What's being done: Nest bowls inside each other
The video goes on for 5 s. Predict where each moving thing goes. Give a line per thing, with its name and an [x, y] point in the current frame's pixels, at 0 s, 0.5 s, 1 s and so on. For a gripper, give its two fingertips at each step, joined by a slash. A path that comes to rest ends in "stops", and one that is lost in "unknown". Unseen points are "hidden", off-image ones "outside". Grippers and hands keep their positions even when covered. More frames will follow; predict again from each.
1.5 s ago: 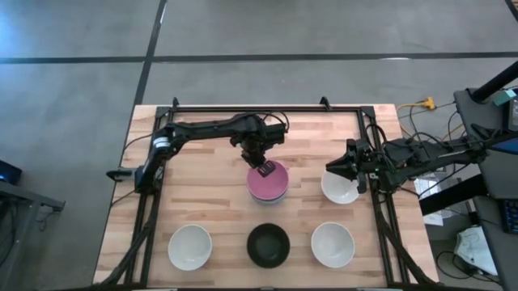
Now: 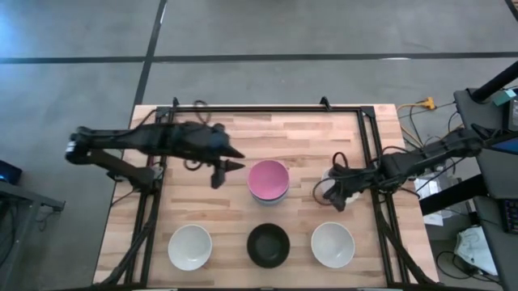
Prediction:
white bowl: [342, 184] [341, 185] [340, 186] [330, 180] [296, 158] [278, 169] [273, 174] [270, 176] stops
robot's left gripper: [244, 156]/[245, 164] [229, 164]/[229, 170] [229, 167]/[229, 173] [229, 169]/[228, 175] [224, 172]/[224, 178] [217, 173]/[216, 180] [214, 178]/[213, 184] [213, 178]/[211, 185] [213, 179]/[212, 185] [216, 180]/[215, 186] [217, 181]/[216, 187]
robot's right gripper: [323, 197]/[324, 195] [322, 197]/[324, 194] [326, 203]/[330, 197] [323, 200]/[323, 200] [298, 174]/[298, 174] [279, 197]/[279, 197] [276, 206]/[276, 206] [273, 195]/[273, 195] [272, 198]/[272, 198] stops

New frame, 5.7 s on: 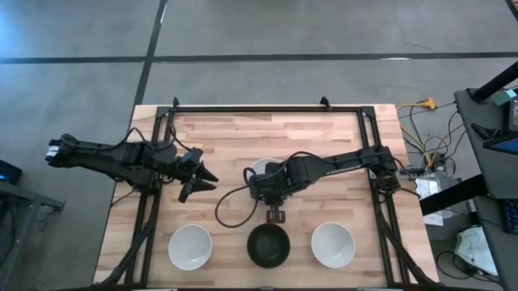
white bowl: [190, 247] [190, 247] [190, 247] [200, 245] [209, 242] [259, 186] [273, 168] [270, 175] stops
robot's left gripper: [218, 181]/[217, 187] [214, 192]/[212, 198] [199, 217]/[198, 222] [198, 225]/[198, 230] [210, 227]/[210, 227] [257, 162]/[257, 162] [263, 158]/[263, 158] [257, 165]/[257, 165] [257, 160]/[261, 165] [256, 152]/[260, 158] [254, 159]/[254, 159]
robot's right gripper: [266, 199]/[266, 199] [279, 192]/[279, 192] [309, 191]/[309, 191] [320, 188]/[320, 188] [326, 178]/[326, 178] [321, 182]/[321, 182] stops

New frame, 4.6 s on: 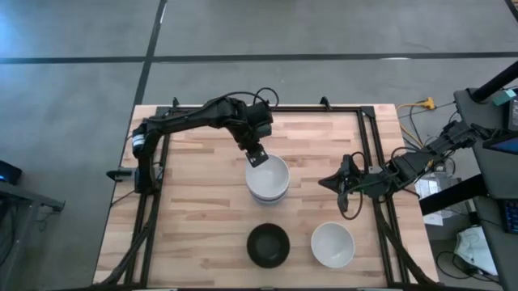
white bowl: [333, 245] [333, 245] [333, 245] [327, 244] [320, 244] [302, 222] [276, 188] [266, 174] stops
robot's left gripper: [258, 154]/[260, 156] [255, 158]/[255, 158] [242, 160]/[242, 160] [214, 189]/[214, 189] [203, 196]/[203, 196] stops
robot's right gripper: [318, 182]/[318, 182] [318, 182]/[318, 182] [325, 212]/[324, 210] [325, 230]/[323, 219] [324, 228]/[324, 227] [283, 181]/[283, 181] [277, 157]/[277, 157] [276, 159]/[276, 159] [278, 159]/[282, 154] [292, 189]/[295, 183] [288, 228]/[294, 222]

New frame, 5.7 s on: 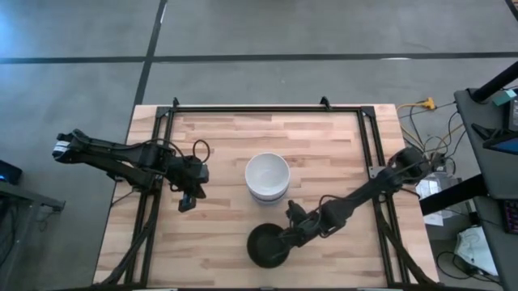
black bowl: [268, 246] [269, 211] [270, 176] [269, 162] [268, 169] stops
robot's left gripper: [206, 198]/[206, 198] [206, 198]/[206, 198] [207, 198]/[207, 198] [211, 198]/[211, 198] [211, 198]/[211, 198] [211, 198]/[211, 198] [212, 198]/[212, 198] [214, 198]/[214, 198] [216, 198]/[216, 198] [226, 194]/[226, 194] [226, 195]/[226, 195]
robot's right gripper: [283, 238]/[289, 233] [280, 235]/[280, 235] [272, 175]/[272, 175] [281, 151]/[281, 151] [279, 156]/[279, 156] [276, 153]/[278, 150] [274, 148]/[275, 148] [279, 155]/[279, 155] [277, 154]/[277, 154] [251, 152]/[251, 152] [251, 154]/[251, 154]

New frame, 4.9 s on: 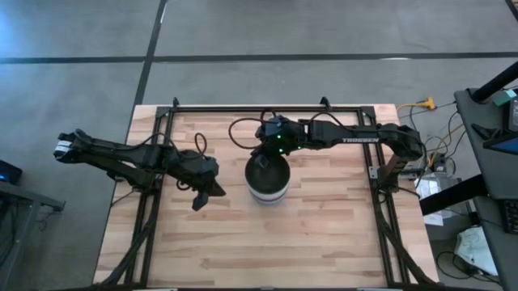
robot's left gripper: [226, 195]/[226, 195] [226, 193]/[226, 193] [237, 160]/[237, 160] [158, 117]/[158, 117] [186, 142]/[186, 142] [207, 167]/[207, 167] [210, 174]/[210, 174] stops
robot's right gripper: [251, 153]/[251, 153] [255, 153]/[255, 153] [289, 155]/[289, 155] [376, 112]/[376, 112] [377, 123]/[377, 123] [338, 147]/[338, 147] [328, 160]/[328, 160] stops

